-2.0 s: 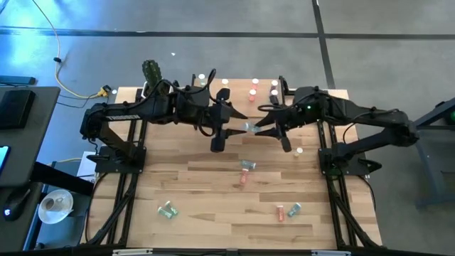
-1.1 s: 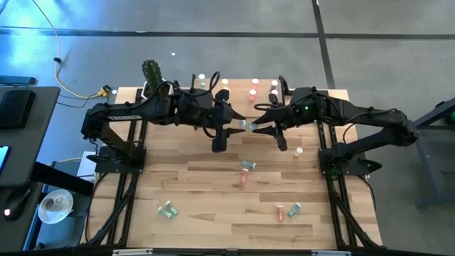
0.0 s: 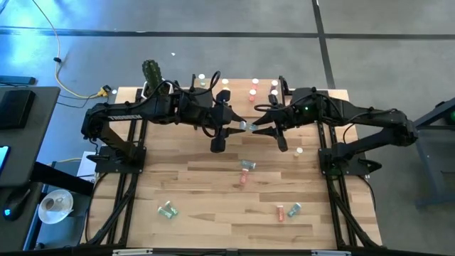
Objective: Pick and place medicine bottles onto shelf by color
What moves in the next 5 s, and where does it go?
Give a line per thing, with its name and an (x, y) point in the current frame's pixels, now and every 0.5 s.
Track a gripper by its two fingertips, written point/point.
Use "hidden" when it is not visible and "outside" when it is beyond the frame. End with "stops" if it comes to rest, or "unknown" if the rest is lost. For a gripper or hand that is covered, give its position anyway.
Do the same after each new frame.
green medicine bottle with white cap: (249, 127) (249, 127) (247, 127) (236, 119) (210, 93) hidden (200, 78) hidden hidden hidden hidden
robot's left gripper: (246, 123)/(245, 131) (246, 124)/(245, 132) (245, 125)/(244, 131) (236, 117)/(236, 123) (209, 84)/(212, 90) (198, 75)/(200, 79) (193, 72)/(196, 76) (198, 81)/(200, 85) (200, 87)/(203, 91) stops

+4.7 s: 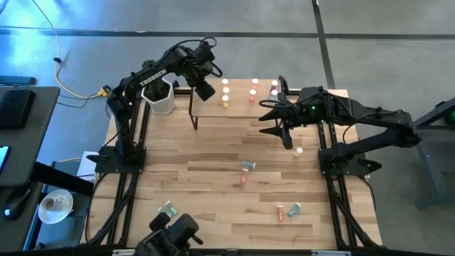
robot's left gripper: (200, 88)/(203, 92) (200, 88)/(203, 92) (200, 88)/(203, 92) (200, 88)/(203, 92) (199, 86)/(203, 91) (200, 87)/(204, 92) (199, 82)/(203, 87) (195, 75)/(199, 81) (202, 82)/(205, 89) (210, 114)/(211, 121) (201, 145)/(203, 151)
robot's right gripper: (259, 130)/(259, 120) (260, 130)/(259, 121) (260, 130)/(259, 121) (259, 130)/(259, 121) (259, 130)/(259, 121) (259, 130)/(259, 121) (259, 130)/(259, 121) (260, 131)/(259, 121) (264, 137)/(264, 127) (267, 150)/(266, 142) (266, 160)/(267, 152)

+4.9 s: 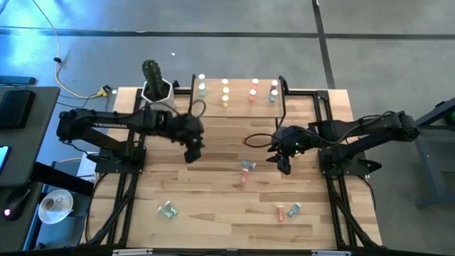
yellow medicine bottle with white cap: hidden hidden hidden hidden hidden (299, 152) (299, 152) (299, 152) hidden hidden (282, 161)
robot's left gripper: (203, 139)/(205, 146) (202, 157)/(204, 164) (216, 157)/(216, 165) (217, 157)/(217, 165) stops
robot's right gripper: (267, 160)/(268, 152) (267, 156)/(270, 149) (281, 150)/(288, 145) (288, 153)/(296, 150) (292, 158)/(299, 155) (294, 161)/(301, 159) (294, 158)/(301, 156) (293, 152)/(300, 151) (292, 154)/(298, 153) (293, 154)/(296, 154) (277, 164)/(280, 163)

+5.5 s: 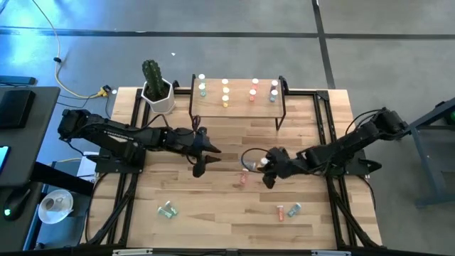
yellow medicine bottle with white cap: (263, 164) (255, 156) (251, 153) (248, 154) (246, 154) stops
robot's left gripper: (221, 153)/(221, 159) (227, 147)/(227, 155) (240, 149)/(239, 157) (243, 150)/(243, 160) (244, 150)/(244, 159) (244, 153)/(243, 161) stops
robot's right gripper: (258, 168)/(260, 166) (247, 160)/(248, 157) (244, 162)/(245, 159) (241, 164)/(242, 160) (238, 162)/(238, 159) stops

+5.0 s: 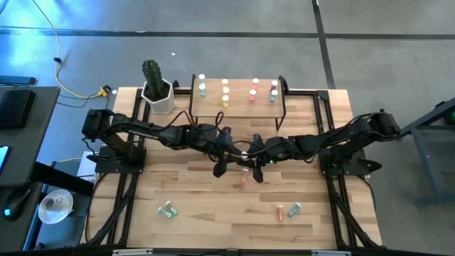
yellow medicine bottle with white cap: (244, 154) (244, 152) (244, 150) (244, 142) (235, 131) (218, 132) (209, 132) (214, 127) (223, 119) (225, 111) (224, 109)
robot's left gripper: (244, 155)/(243, 159) (244, 155)/(243, 159) (244, 150)/(244, 155) (244, 143)/(245, 148) (238, 131)/(239, 135) (218, 130)/(220, 134) (210, 131)/(212, 135) (215, 126)/(217, 129) (225, 118)/(228, 121) (225, 109)/(228, 112) (225, 109)/(228, 111)
robot's right gripper: (236, 163)/(237, 159) (236, 163)/(237, 158) (243, 163)/(244, 154) (253, 152)/(254, 143) (259, 123)/(263, 115) (258, 112)/(263, 104) (269, 110)/(273, 102) stops

